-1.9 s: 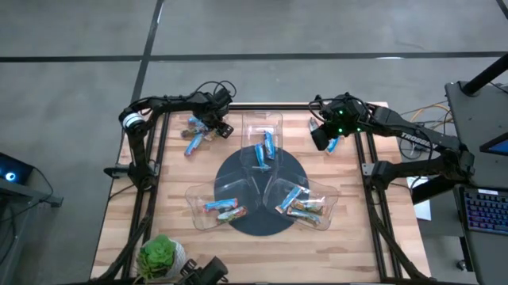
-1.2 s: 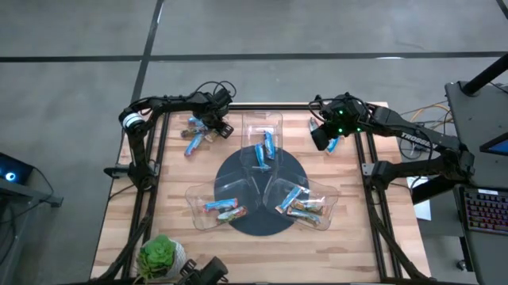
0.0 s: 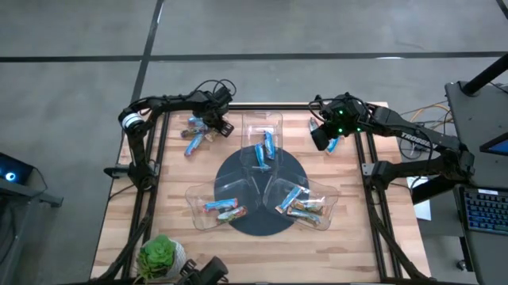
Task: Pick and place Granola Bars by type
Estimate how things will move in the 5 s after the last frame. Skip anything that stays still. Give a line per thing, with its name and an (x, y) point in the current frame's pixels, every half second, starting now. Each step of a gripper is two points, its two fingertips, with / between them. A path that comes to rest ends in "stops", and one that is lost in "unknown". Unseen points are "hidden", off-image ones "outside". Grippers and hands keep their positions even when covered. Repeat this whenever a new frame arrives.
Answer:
robot's left gripper: (218, 128)/(221, 130) (218, 125)/(221, 127) (215, 124)/(218, 126) (217, 118)/(220, 121) (220, 121)/(223, 123) (223, 118)/(229, 124) (222, 123)/(229, 129) (222, 125)/(227, 129) (220, 125)/(224, 128) stops

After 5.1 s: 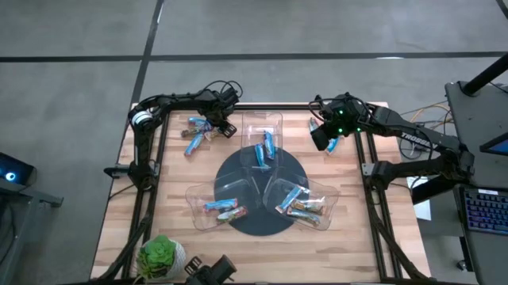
blue granola bar with clear back: (218, 130) (218, 130) (217, 131) (216, 129) (214, 125) (214, 119) (237, 117) (264, 128) (281, 150) (281, 171) (278, 185)
robot's left gripper: (218, 128)/(222, 131) (218, 128)/(221, 131) (218, 129)/(220, 131) (217, 126)/(219, 128) (216, 123)/(218, 125) (217, 115)/(219, 117) (237, 116)/(239, 118) (266, 127)/(267, 130) (286, 157)/(287, 160) (289, 170)/(291, 172) (282, 182)/(284, 183)
robot's right gripper: (311, 133)/(311, 133) (311, 133)/(311, 133) (311, 133)/(311, 133) (311, 133)/(311, 133) (311, 133)/(311, 133) (311, 133)/(311, 133) (314, 136)/(314, 136) (327, 136)/(327, 136) stops

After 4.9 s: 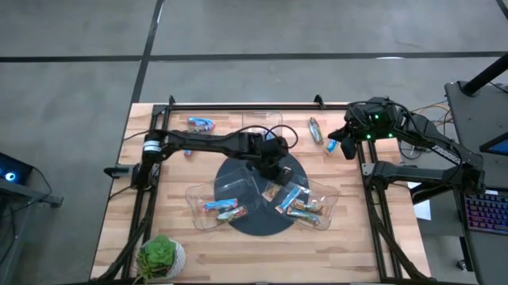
blue granola bar with clear back: (277, 184) (283, 188) (283, 190) (291, 190) (298, 191) (306, 191) stops
robot's left gripper: (280, 181)/(283, 183) (287, 184)/(289, 185) (287, 186)/(289, 187) (287, 186)/(293, 188) (288, 187)/(293, 190) (289, 183)/(289, 183) (275, 154)/(275, 154) (242, 140)/(242, 140) (227, 115)/(227, 115) (221, 126)/(221, 126) (212, 117)/(217, 122)
robot's right gripper: (328, 137)/(328, 137) (328, 137)/(328, 137) (328, 137)/(328, 137) (328, 137)/(328, 137) (328, 136)/(328, 136) (328, 136)/(328, 136) (328, 137)/(328, 137) (326, 136)/(326, 136) (323, 136)/(323, 136) (318, 134)/(318, 134) (316, 134)/(316, 134)

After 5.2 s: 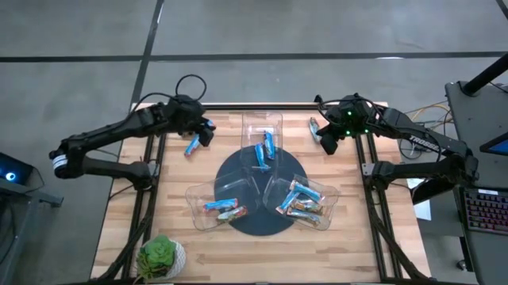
robot's left gripper: (209, 120)/(215, 127) (198, 128)/(205, 135) (194, 134)/(201, 140) (190, 140)/(197, 145) (191, 143)/(198, 147) stops

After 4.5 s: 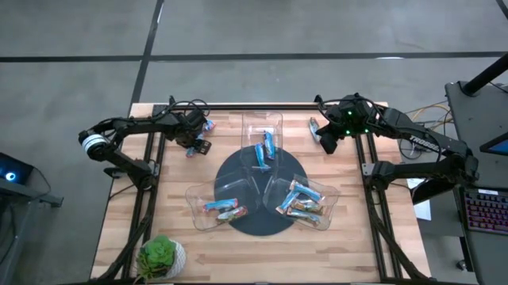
blue granola bar with pink ends: (195, 145) (195, 145) (195, 145) (194, 145) (194, 143) (209, 152) (224, 161) (225, 185) (213, 197) (213, 201) (215, 201)
robot's left gripper: (193, 146)/(200, 149) (192, 147)/(199, 150) (191, 147)/(198, 150) (192, 150)/(194, 152) (191, 150)/(193, 151) (199, 149)/(201, 150) (218, 159)/(220, 161) (216, 193)/(217, 195) (214, 194)/(215, 199) (214, 188)/(216, 196) (218, 171)/(221, 178)

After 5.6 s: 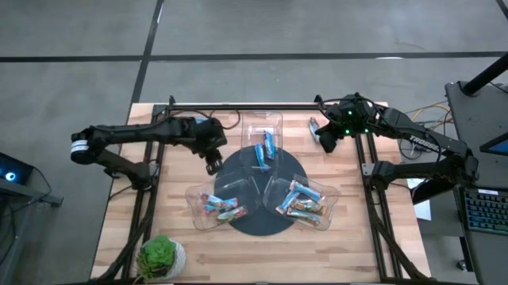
robot's left gripper: (222, 159)/(222, 159) (212, 133)/(212, 133) (213, 119)/(213, 119) stops
robot's right gripper: (315, 133)/(315, 133) (314, 131)/(314, 131) (314, 131)/(314, 131) (312, 121)/(312, 121) (317, 119)/(317, 119) (313, 128)/(318, 125) (311, 128)/(321, 124) (311, 133)/(320, 129) (313, 136)/(322, 132) (315, 137)/(320, 135) (317, 132)/(319, 131)

